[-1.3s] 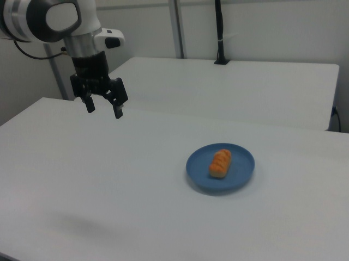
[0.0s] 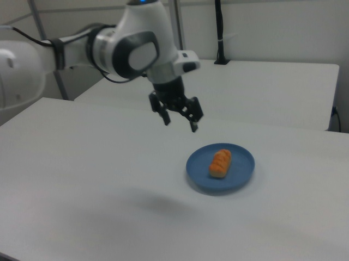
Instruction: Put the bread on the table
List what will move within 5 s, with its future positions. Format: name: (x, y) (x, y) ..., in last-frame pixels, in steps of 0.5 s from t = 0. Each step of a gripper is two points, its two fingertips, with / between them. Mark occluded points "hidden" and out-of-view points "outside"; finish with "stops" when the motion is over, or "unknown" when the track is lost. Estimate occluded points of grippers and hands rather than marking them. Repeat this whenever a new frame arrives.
golden bread roll: (220, 163) (220, 163) (220, 163) (219, 161) (215, 150) (211, 139) (177, 129) (124, 120) (85, 117) (74, 127) (63, 137)
gripper: (194, 130)/(169, 124) (232, 149)/(207, 142) (235, 162)/(212, 155) (235, 166)/(213, 160) (229, 166)/(218, 163) (224, 145)/(214, 143) (197, 119)/(187, 117) (132, 111)/(124, 109) (77, 124)/(70, 122) (64, 140)/(57, 137) (65, 141)/(53, 137)

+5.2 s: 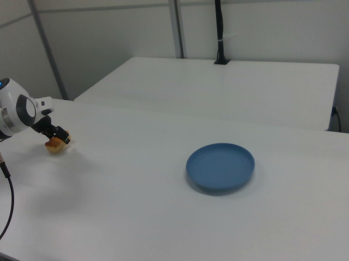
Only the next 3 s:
gripper: (67, 142)/(52, 137) (67, 122)/(52, 117) (97, 100)/(80, 97) (118, 98)/(97, 96) (134, 111)/(108, 109) (126, 123)/(100, 120) (125, 125)/(99, 121)

